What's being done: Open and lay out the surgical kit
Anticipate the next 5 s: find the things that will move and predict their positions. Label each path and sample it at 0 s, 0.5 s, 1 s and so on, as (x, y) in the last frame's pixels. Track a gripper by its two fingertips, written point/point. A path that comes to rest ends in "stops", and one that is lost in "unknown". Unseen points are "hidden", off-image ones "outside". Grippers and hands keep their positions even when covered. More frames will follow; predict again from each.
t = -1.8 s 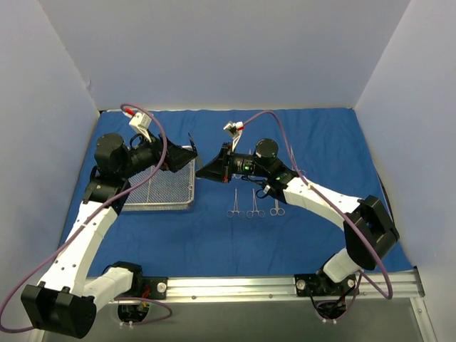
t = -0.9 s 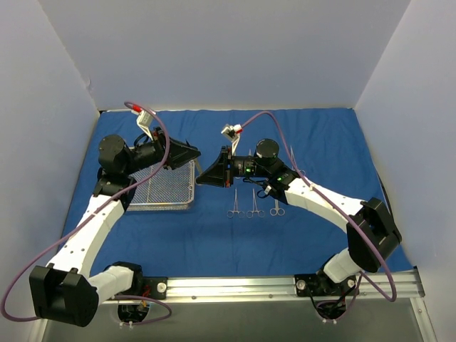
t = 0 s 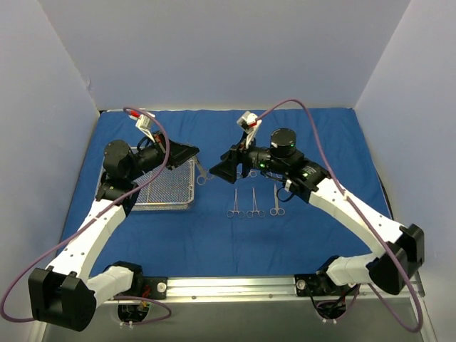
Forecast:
steel surgical scissors: (199, 165) (209, 167) (212, 167) (213, 167) (215, 168) (234, 177) (278, 189) (296, 186) (296, 195) stops
left gripper: (199, 150)/(198, 148) (211, 153)/(209, 151) (213, 152)/(212, 150) (214, 154)/(213, 152) (216, 154)/(206, 146) (205, 150)/(177, 129) (172, 152)/(151, 131) (167, 175)/(158, 146) (165, 177)/(160, 149) stops
right gripper: (209, 171)/(221, 157) (209, 172)/(219, 156) (207, 176)/(210, 160) (209, 173)/(210, 161) (213, 171)/(213, 163) (233, 179)/(234, 176) (276, 195)/(279, 195) (294, 192)/(297, 192) (294, 201)/(296, 201) stops

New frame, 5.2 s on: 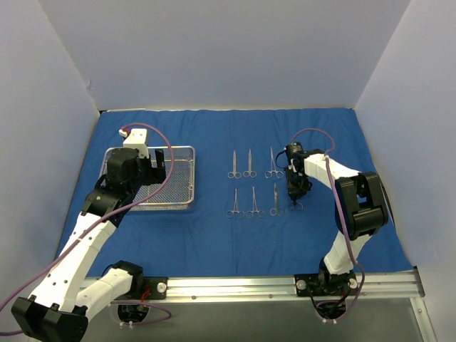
left gripper: (165, 177)/(160, 149) (165, 177)/(160, 149) (165, 177)/(161, 150) (165, 177)/(161, 150) (165, 177)/(161, 150) (165, 177)/(161, 150) (162, 180)/(157, 150) (119, 195)/(107, 162) (82, 208)/(64, 174) (75, 213)/(53, 181) (70, 214)/(45, 182)
right gripper: (293, 201)/(296, 201) (292, 201)/(295, 201) (291, 203)/(294, 203) (291, 204)/(294, 204) (290, 204)/(296, 204) (287, 200)/(299, 199) (292, 158)/(315, 162) (342, 169)/(366, 156) (382, 183)/(405, 155) (379, 183)/(401, 155) (378, 182)/(400, 154)

